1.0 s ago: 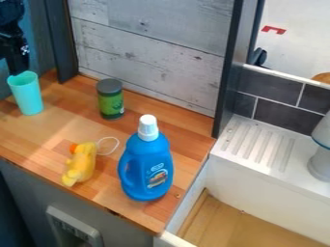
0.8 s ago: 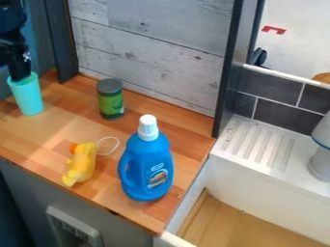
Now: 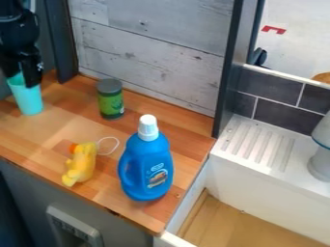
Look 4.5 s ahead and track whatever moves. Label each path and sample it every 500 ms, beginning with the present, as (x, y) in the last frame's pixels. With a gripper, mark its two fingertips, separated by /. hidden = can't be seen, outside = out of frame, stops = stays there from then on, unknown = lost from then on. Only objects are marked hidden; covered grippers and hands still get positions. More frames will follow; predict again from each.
turquoise plastic cup: (27, 93) (27, 93) (27, 93) (18, 96) (10, 99) (2, 102) (0, 118) (1, 125) (4, 123) (4, 123)
black robot gripper: (34, 86)/(11, 76) (38, 95)/(17, 84) (38, 97)/(25, 88) (27, 98)/(17, 89) (16, 99)/(9, 90) (5, 100)/(2, 91) (2, 115)/(0, 106) (3, 124)/(0, 114) (10, 127)/(0, 115) (4, 105)/(0, 93)

